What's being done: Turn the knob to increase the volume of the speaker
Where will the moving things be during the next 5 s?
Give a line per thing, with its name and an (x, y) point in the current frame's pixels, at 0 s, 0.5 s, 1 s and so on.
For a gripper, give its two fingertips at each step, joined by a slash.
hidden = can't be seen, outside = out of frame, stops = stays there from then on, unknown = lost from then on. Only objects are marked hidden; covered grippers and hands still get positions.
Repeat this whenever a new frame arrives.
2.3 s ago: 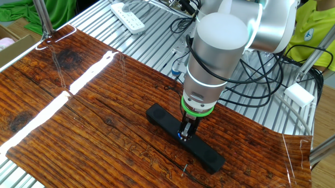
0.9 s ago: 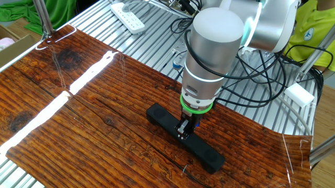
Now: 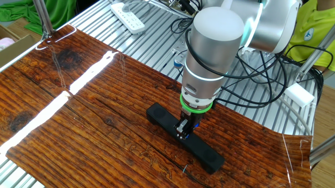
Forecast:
gripper: (186, 136)/(190, 131) (186, 136)/(190, 132) (186, 136)/(190, 132) (186, 136)/(190, 132) (186, 136)/(190, 132) (185, 135)/(190, 132) (185, 135)/(190, 132) (185, 135)/(190, 132) (184, 135)/(190, 132) (180, 140)/(192, 131) (179, 141)/(195, 129)

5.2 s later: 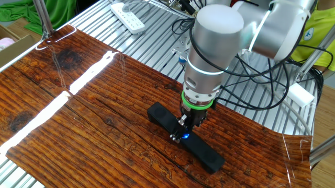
gripper: (180, 139)/(197, 126) (179, 142)/(197, 125) (183, 140)/(196, 124) (185, 140)/(195, 119) (189, 139)/(193, 114) (194, 135)/(190, 115) (197, 132)/(187, 113) (200, 128)/(185, 111) (200, 122)/(183, 108) (197, 116)/(183, 106) (194, 109)/(180, 101)

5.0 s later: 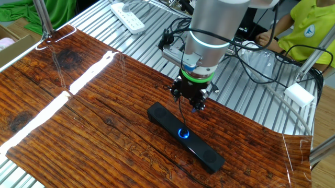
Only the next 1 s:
gripper: (194, 109)/(180, 101) (191, 106)/(177, 99) (187, 104)/(178, 100)

